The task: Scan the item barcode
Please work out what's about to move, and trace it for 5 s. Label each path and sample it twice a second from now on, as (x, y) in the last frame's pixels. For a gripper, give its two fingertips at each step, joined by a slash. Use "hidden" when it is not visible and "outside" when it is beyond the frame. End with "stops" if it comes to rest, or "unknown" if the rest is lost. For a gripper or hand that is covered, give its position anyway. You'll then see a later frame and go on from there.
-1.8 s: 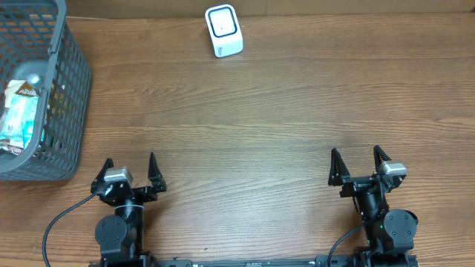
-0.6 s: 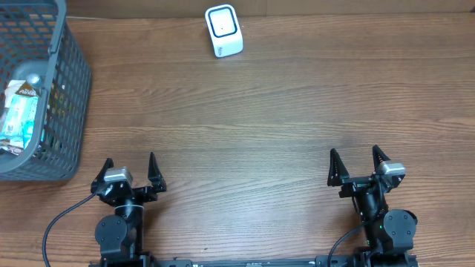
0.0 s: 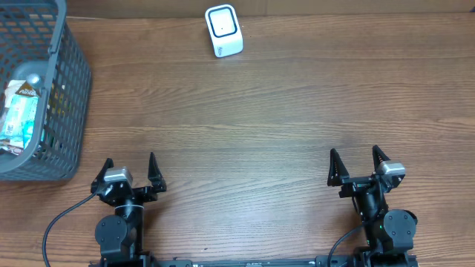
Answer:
robot's left gripper: (112, 160)/(150, 154) (111, 160)/(150, 154) (112, 160)/(150, 154) (111, 160)/(150, 154) (112, 160)/(150, 154) (110, 155)/(151, 150) (95, 149)/(155, 161) (18, 176)/(122, 189) (51, 18)/(121, 39) (98, 9)/(143, 15) outside/(37, 28)

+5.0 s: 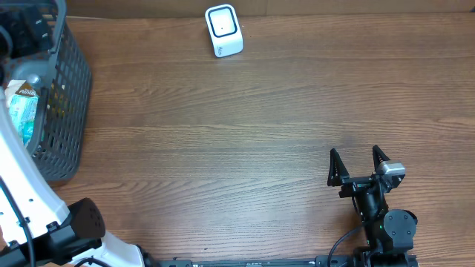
yellow bottle with silver cap: (47, 95) (47, 95) (47, 95) (47, 95) (47, 95) (47, 95) (46, 94) (14, 56) (35, 35) (150, 66) (244, 96)
robot's left gripper: outside/(37, 28) outside/(32, 63) (6, 97)/(44, 79) (22, 96)/(55, 79) (28, 94)/(55, 80) (36, 94)/(58, 83) (39, 91)/(52, 84) outside outside/(8, 26) (136, 60)/(153, 58) (241, 83)/(256, 86)

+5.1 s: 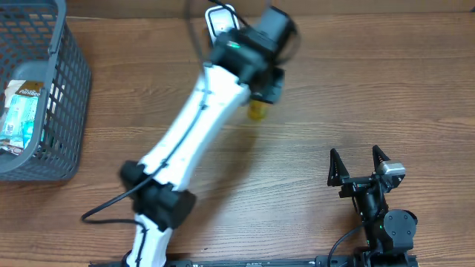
yellow bottle with silver cap: (260, 101) hidden (300, 129) (300, 129) hidden (300, 126) (299, 126) (299, 128) (298, 130) (297, 133) (296, 134)
robot's left gripper: (252, 89)/(268, 92) (287, 110)/(300, 111) (294, 118)/(307, 119) (294, 119)/(308, 121) (288, 121)/(315, 126) (285, 117)/(321, 125) (289, 112)/(313, 118) (294, 119)/(309, 123) (291, 127)/(306, 131) (286, 129)/(308, 132) (274, 93)/(313, 96)

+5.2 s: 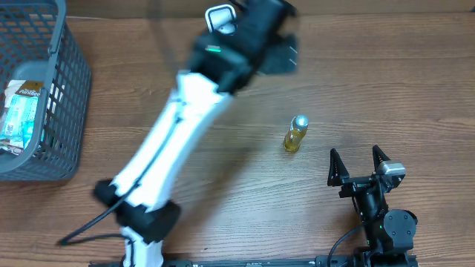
jar with green lid: (38, 136) hidden (38, 136) (38, 136) (38, 136) (38, 136) (38, 136) (38, 136) hidden hidden (20, 104)
small teal tissue pack: (31, 133) hidden (31, 133) (31, 133) (31, 133) (31, 133) (31, 133) (31, 133) hidden hidden (18, 105)
robot's left gripper: (241, 56)/(285, 53) (26, 48)/(66, 12) outside (1, 142)/(34, 113) (10, 145)/(44, 119) (11, 144)/(44, 118) (12, 143)/(45, 118) (27, 152)/(58, 128) (35, 153)/(60, 134) (35, 147)/(55, 130) (1, 110)/(21, 89)

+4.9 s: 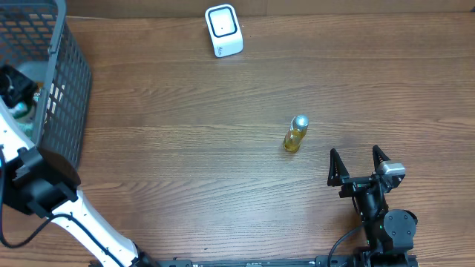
jar with green lid: (24, 111) (4, 77) (86, 65) (207, 101) (240, 137) (250, 147) stops
small teal tissue pack: (18, 105) hidden (73, 70) (198, 99) (236, 135) (248, 144) (248, 145) stops
robot's left gripper: (9, 117)/(30, 98) outside/(1, 63) (70, 75)/(97, 58) (189, 101)/(214, 96) (229, 140)/(252, 138) (234, 148)/(262, 146) (227, 141)/(262, 141) (236, 125)/(270, 137) (235, 132)/(259, 138) (239, 143)/(251, 146) (236, 144)/(255, 148)

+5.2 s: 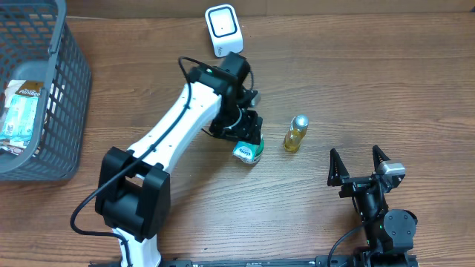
small teal tissue pack: (247, 149) (248, 147) (248, 146) (247, 145) (229, 140) (203, 135) hidden hidden hidden hidden hidden
robot's left gripper: (237, 139)/(258, 142) (232, 142)/(253, 145) (235, 141)/(253, 143) (240, 144)/(247, 145) (233, 133)/(234, 133) (187, 133)/(188, 133) (180, 142)/(180, 142) (176, 145)/(179, 145) (177, 144)/(186, 144) (178, 145)/(187, 145) (183, 144)/(194, 145)

